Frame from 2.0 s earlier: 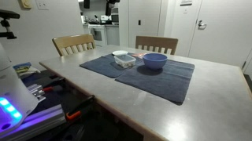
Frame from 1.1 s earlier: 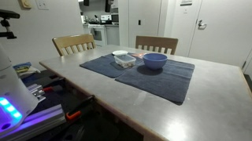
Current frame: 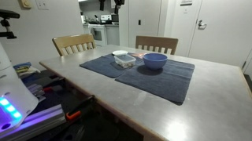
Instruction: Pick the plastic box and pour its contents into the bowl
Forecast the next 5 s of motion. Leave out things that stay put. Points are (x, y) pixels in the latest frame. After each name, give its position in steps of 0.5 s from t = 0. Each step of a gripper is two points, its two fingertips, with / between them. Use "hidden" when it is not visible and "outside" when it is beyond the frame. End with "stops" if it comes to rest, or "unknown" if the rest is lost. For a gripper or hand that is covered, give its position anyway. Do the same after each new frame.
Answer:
gripper: (116, 14)/(103, 11) (118, 24)/(106, 20) (118, 33)/(107, 28) (118, 33)/(107, 28) (119, 35)/(109, 32) (120, 40)/(111, 37) (120, 46)/(112, 44) (120, 51)/(112, 49) (118, 55)/(111, 52) (117, 59)/(110, 56) (117, 60)/(111, 57)

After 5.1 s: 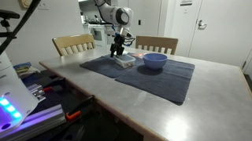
clear plastic box: (124, 61) (123, 60) (122, 60) (122, 60) (126, 56) (129, 50) (131, 46) (132, 46) (139, 44) (151, 38) (155, 32)
pile of brown nuts: (125, 64) (123, 63) (123, 64) (123, 63) (126, 60) (129, 53) (131, 49) (132, 48) (139, 46) (151, 41) (156, 36)
gripper: (116, 60)/(112, 57) (115, 60)/(113, 60) (114, 59)/(113, 59) (114, 58)/(113, 58) (115, 56)/(114, 56) (118, 50)/(117, 50) (120, 46)/(119, 46) (120, 46)/(119, 46) (126, 46)/(125, 46) (140, 40)/(139, 40) (141, 34)/(139, 35)

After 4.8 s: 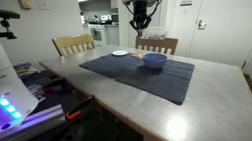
clear plastic box: (154, 33) (157, 31) (160, 30) (163, 26) (158, 26) (157, 30) (156, 33) (153, 35) stops
pile of brown nuts: (155, 37) (158, 35) (162, 33) (164, 31) (160, 30) (158, 35) (156, 39) (153, 39) (151, 40) (152, 40) (154, 40)
gripper: (141, 36)/(140, 36) (140, 35)/(139, 35) (146, 33)/(144, 34) (150, 30)/(149, 30) (145, 28)/(144, 28) (144, 31)/(142, 31) (145, 35)/(143, 35) (141, 36)/(140, 36) (139, 39)/(138, 38) (140, 39)/(139, 39) (141, 38)/(140, 38)

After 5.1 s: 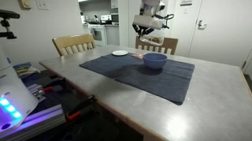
clear plastic box: (152, 37) (152, 40) (152, 42) (153, 42) (153, 42) (153, 42) (153, 43) (153, 43) (154, 41) (156, 36) (157, 34)
pile of brown nuts: (154, 40) (153, 44) (153, 46) hidden hidden hidden hidden (155, 47) (156, 46) (158, 41) (159, 39)
gripper: (141, 38)/(140, 38) (141, 41)/(139, 41) (141, 44)/(140, 43) (141, 45)/(140, 45) (141, 47)/(140, 47) (140, 46)/(139, 46) (139, 45)/(138, 45) (139, 46)/(138, 46) (139, 46)/(138, 46) (143, 38)/(141, 38) (143, 37)/(141, 37)

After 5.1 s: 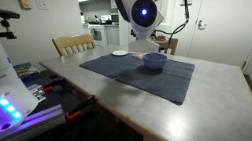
clear plastic box: (157, 33) (154, 37) (152, 39) (155, 38) (158, 37) (158, 36) (154, 35) (150, 37) hidden hidden (152, 37)
pile of brown nuts: (159, 38) (156, 42) (154, 45) hidden hidden hidden hidden hidden hidden hidden hidden
single brown nut: hidden hidden hidden hidden hidden hidden hidden (166, 83) (172, 90) (174, 95) (174, 96)
gripper: (143, 37)/(141, 37) (140, 40)/(139, 40) (138, 42)/(137, 41) (141, 41)/(139, 40) (142, 38)/(141, 38) (143, 39)/(141, 39) (138, 30)/(137, 30) (136, 25)/(135, 24) (132, 27)/(131, 26) (134, 27)/(133, 26) (137, 26)/(135, 25)

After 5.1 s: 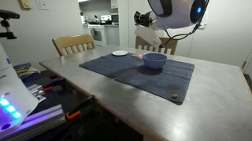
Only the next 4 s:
clear plastic box: (152, 37) (147, 39) (135, 40) (125, 45) (121, 54) (120, 54) (120, 57) (119, 60) (118, 61)
gripper: (137, 26)/(136, 25) (132, 34)/(131, 33) (124, 37)/(123, 36) (114, 40)/(113, 39) (112, 52)/(111, 52) (110, 51)/(110, 51) (109, 54)/(109, 54) (110, 59)/(109, 59) (112, 57)/(107, 56)

